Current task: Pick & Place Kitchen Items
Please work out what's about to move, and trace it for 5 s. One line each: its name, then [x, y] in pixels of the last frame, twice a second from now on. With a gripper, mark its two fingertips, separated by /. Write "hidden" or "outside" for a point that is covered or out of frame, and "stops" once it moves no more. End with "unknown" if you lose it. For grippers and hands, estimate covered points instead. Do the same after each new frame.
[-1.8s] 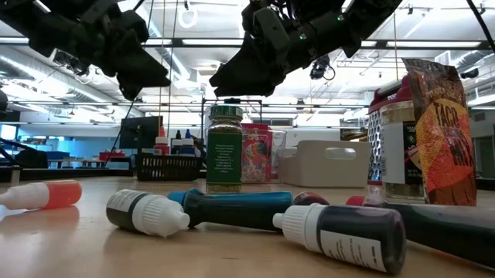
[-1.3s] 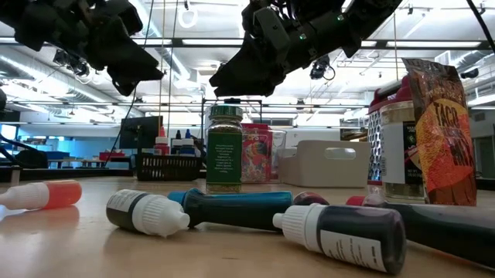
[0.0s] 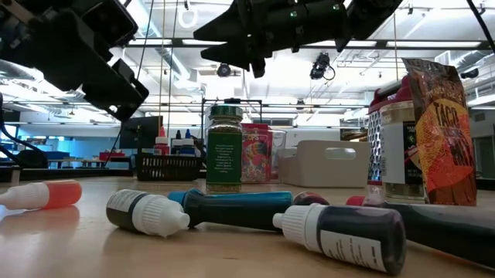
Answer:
orange dropper bottle with white cap: [39, 195] [39, 195] [39, 195] [39, 195] [39, 195] [39, 195] [29, 193] [71, 188] [124, 155] [151, 136] [154, 137]
robot's left gripper: [136, 100]/[118, 86] [120, 150]/[98, 132] [122, 119]/[121, 95] [59, 170]/[59, 154] [72, 177]/[77, 164] [66, 196]/[68, 187] [67, 199]/[69, 196] [102, 189]/[107, 189] [140, 163]/[144, 165] [158, 130]/[160, 133] [165, 136]/[167, 139]
robot's right gripper: [195, 36]/[201, 54] [195, 39]/[202, 52] [196, 45]/[203, 56] [214, 45]/[218, 57] [218, 39]/[218, 51] [217, 47]/[221, 55] [218, 49]/[222, 57] [218, 49]/[222, 57] [218, 49]/[222, 57] [219, 52]/[223, 60] [223, 58]/[228, 72]

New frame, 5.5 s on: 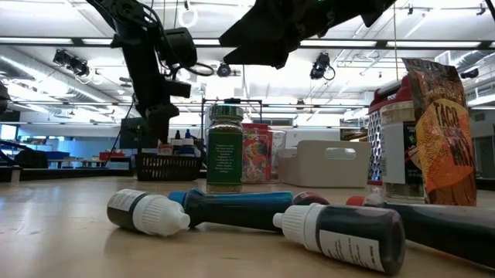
dark green dropper bottle with white cap: [146, 212] [146, 212] [146, 212] [146, 212] [99, 219] [87, 212] [82, 209] [78, 205] [75, 205] [71, 205] [61, 195]
robot's left gripper: [161, 136]/[164, 141] [173, 94]/[176, 92] [198, 51]/[194, 44] [199, 55]/[163, 30] [165, 211]/[120, 212] [166, 228]/[124, 236] [161, 148]/[129, 141] [143, 181]/[122, 170] [126, 191]/[131, 174] [108, 215]/[110, 207] [112, 216]/[111, 215]
robot's right gripper: [221, 43]/[225, 61] [223, 34]/[225, 54] outside/[233, 27] outside/[232, 18] outside/[247, 3] outside outside outside outside outside outside

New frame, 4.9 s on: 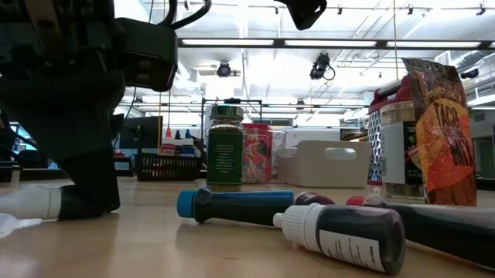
dark green dropper bottle with white cap: [53, 202] [96, 165] [161, 126] [161, 134] [160, 143] [160, 150] hidden hidden hidden hidden hidden
dark purple dropper bottle with white cap: [310, 205] [310, 205] [310, 205] [310, 205] [310, 205] [310, 205] [310, 205] [310, 205] [310, 205] [312, 205] [323, 205]
robot's left gripper: [110, 216]/[109, 214] [133, 171]/[133, 170] [169, 125]/[173, 127] [158, 134]/[161, 138] [167, 138]/[170, 143] [165, 143]/[168, 150] [170, 136]/[176, 142] [184, 73]/[188, 70] [190, 41]/[193, 31] [184, 29]/[184, 16] [183, 29]/[184, 16]
robot's right gripper: outside outside outside outside outside outside outside [256, 80]/[246, 101] [246, 117]/[244, 138] [250, 196]/[252, 189] [268, 217]/[265, 209]

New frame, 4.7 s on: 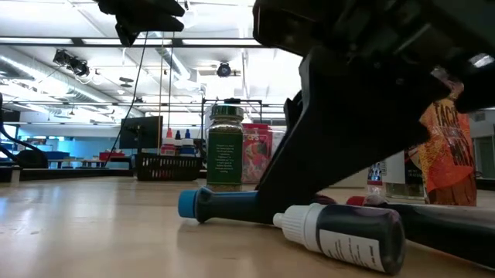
blue food coloring tube: [238, 207] [234, 201] [220, 92] [212, 47] [209, 53] [206, 47] [204, 47] [183, 82] [151, 128] [138, 138] [138, 152]
dark purple dropper bottle with white cap: [313, 205] [328, 205] stops
robot's left gripper: [183, 28]/[183, 15] [183, 29]/[185, 17] [182, 27]/[181, 13] [179, 65]/[165, 56] [202, 51]/[189, 40] [202, 52]/[195, 45] [201, 52]/[195, 46] [185, 82]/[181, 77] [150, 125]/[150, 127] [131, 130]/[135, 134] [138, 142]/[143, 147]
robot's right gripper: [262, 210]/[260, 199] [258, 212]/[258, 207] [222, 62]/[225, 68] [222, 59]/[226, 64] [222, 62]/[226, 66] [214, 51]/[218, 56] [212, 49]/[218, 56] [211, 49]/[222, 60] stops

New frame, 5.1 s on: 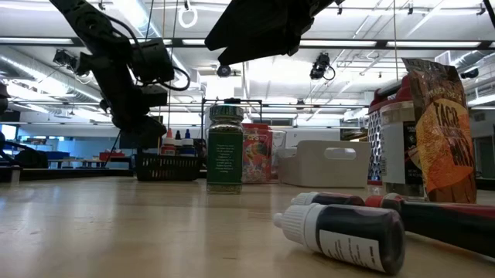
blue food coloring tube: [138, 155] [137, 159] [137, 159] [137, 159] [137, 163] stops
dark purple dropper bottle with white cap: [329, 205] [329, 205] [329, 205] [329, 205] [328, 206] [315, 205] [273, 177] [226, 120] [207, 70] [208, 55] [214, 63]
robot's left gripper: [142, 142]/[147, 147] [150, 139]/[157, 144] [182, 82]/[182, 76] [190, 53]/[187, 43] [191, 50]/[189, 40] [191, 50]/[188, 40] [191, 51]/[188, 40] [185, 56]/[182, 44] [188, 53]/[184, 40] [202, 65]/[198, 48] [210, 55]/[209, 33]
robot's right gripper: [209, 46]/[221, 61] [208, 39]/[219, 60] [229, 15]/[230, 50] [329, 147]/[319, 164] [319, 186]/[319, 192] [324, 219]/[321, 216] [277, 201]/[278, 200] [213, 116]/[218, 117] [199, 69]/[204, 66] [197, 57]/[204, 52] [206, 69]/[212, 63]

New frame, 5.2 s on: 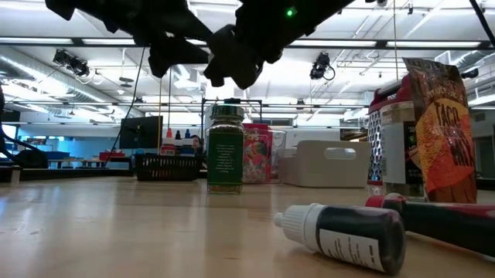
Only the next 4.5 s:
dark purple dropper bottle with white cap: [214, 67] [219, 75] [221, 80] [216, 83] [206, 90] [196, 98] [161, 114] [142, 133] [146, 149] hidden
robot's left gripper: [212, 61]/[214, 42] [215, 80]/[220, 65] [208, 94]/[214, 80] [212, 86]/[214, 78] [211, 87]/[212, 83] [206, 94]/[207, 92] [152, 103]/[154, 103] [136, 124]/[139, 126] [144, 141]/[149, 144] [141, 123]/[150, 126]
robot's right gripper: [207, 74]/[213, 68] [208, 82]/[214, 77] [210, 83]/[216, 77] [208, 83]/[214, 77] [206, 82]/[214, 74] [205, 61]/[217, 51] [216, 38]/[228, 31] [211, 40]/[223, 33] [212, 42]/[223, 35] [210, 44]/[223, 40]

